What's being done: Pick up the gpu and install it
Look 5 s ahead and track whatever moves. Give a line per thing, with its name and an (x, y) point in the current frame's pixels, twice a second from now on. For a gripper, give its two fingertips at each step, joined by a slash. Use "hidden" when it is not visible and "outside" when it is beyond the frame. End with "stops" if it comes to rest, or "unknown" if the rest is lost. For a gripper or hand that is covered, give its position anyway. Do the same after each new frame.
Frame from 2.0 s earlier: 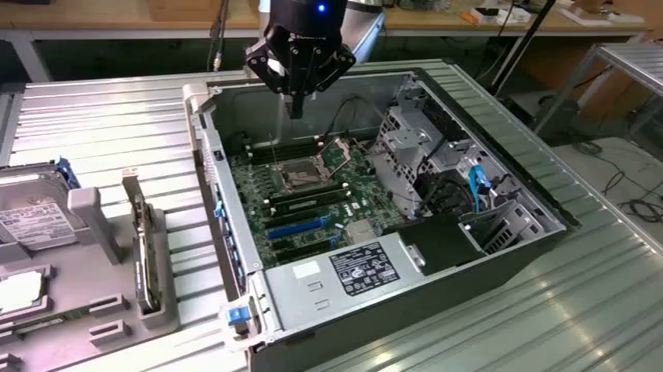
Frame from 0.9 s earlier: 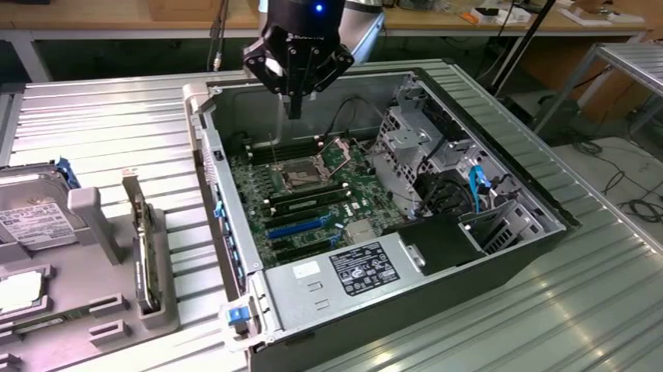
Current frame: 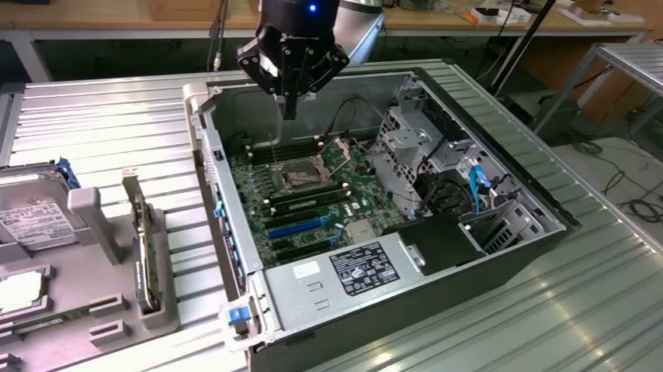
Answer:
gripper: (289, 114)/(289, 114) (284, 114)/(284, 114) (281, 115)/(281, 115) (277, 115)/(277, 115) (274, 116)/(274, 116) (271, 116)/(271, 116) (264, 117)/(264, 117) (260, 117)/(260, 117) (256, 118)/(256, 118) (252, 118)/(252, 118) (249, 118)/(249, 118)

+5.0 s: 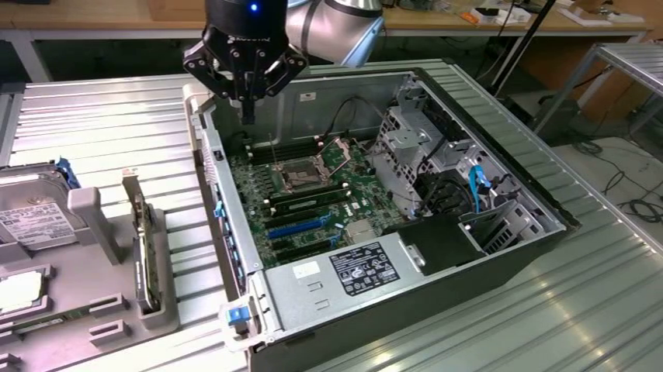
gripper: (249, 118)/(249, 118) (245, 119)/(245, 119) (242, 119)/(241, 120) (238, 120)/(237, 120) (234, 120)/(233, 120) (231, 121)/(230, 121) (226, 121)/(225, 121) (223, 122)/(222, 122) (218, 122)/(217, 122) (213, 123)/(213, 123) (210, 124)/(209, 124)

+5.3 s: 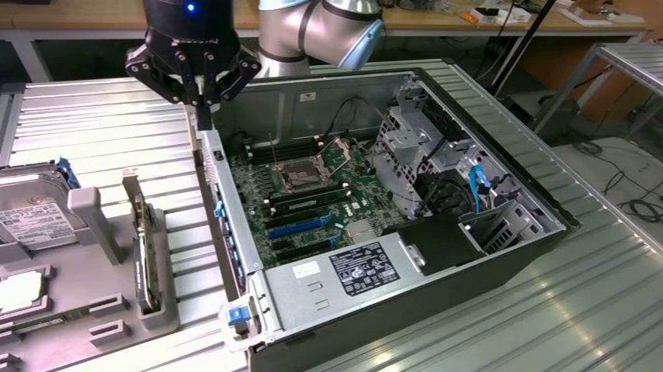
gripper: (207, 124)/(207, 124) (203, 124)/(203, 124) (199, 125)/(198, 125) (195, 125)/(194, 125) (191, 126)/(190, 126) (187, 126)/(187, 126) (187, 126)/(187, 126) (187, 126)/(187, 126) (186, 126)/(185, 127) (181, 127)/(180, 127) (172, 128)/(171, 128)

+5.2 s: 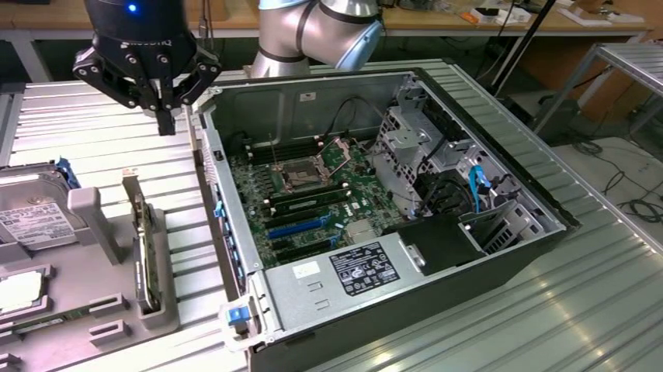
gripper: (168, 129)/(167, 129) (156, 130)/(155, 130) (145, 131)/(145, 132) (131, 133)/(130, 133) (121, 135)/(120, 135) (112, 136)/(112, 136) (112, 136)/(112, 136) (112, 136)/(112, 136) (115, 135)/(108, 136) (131, 133)/(91, 136) (134, 132)/(87, 136)

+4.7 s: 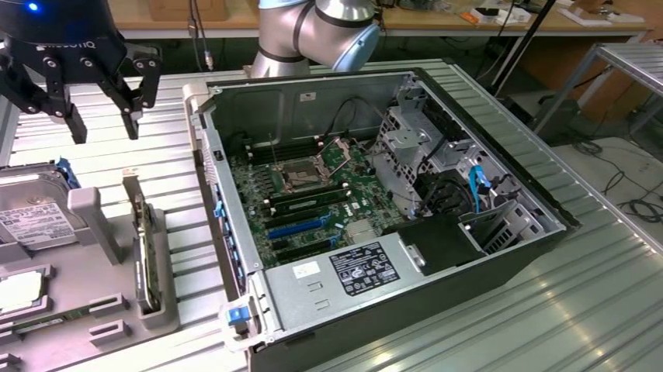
gripper: (134, 132)/(87, 136) (134, 132)/(87, 136) (134, 132)/(87, 136) (134, 134)/(87, 138) (135, 138)/(87, 142) (135, 142)/(87, 147) (135, 146)/(87, 150) (135, 149)/(86, 154) (136, 153)/(86, 158) (136, 157)/(86, 162) (136, 160)/(86, 165)

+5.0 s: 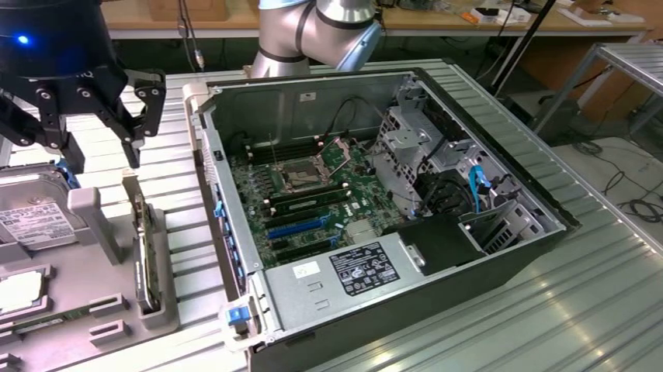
gripper: (136, 160)/(86, 165) (136, 163)/(86, 169) (136, 168)/(85, 174) (137, 172)/(85, 178) (137, 178)/(85, 184) (137, 182)/(84, 189) (137, 183)/(84, 189) (137, 183)/(84, 190) (138, 185)/(85, 192) (139, 189)/(87, 195) (140, 191)/(89, 198)

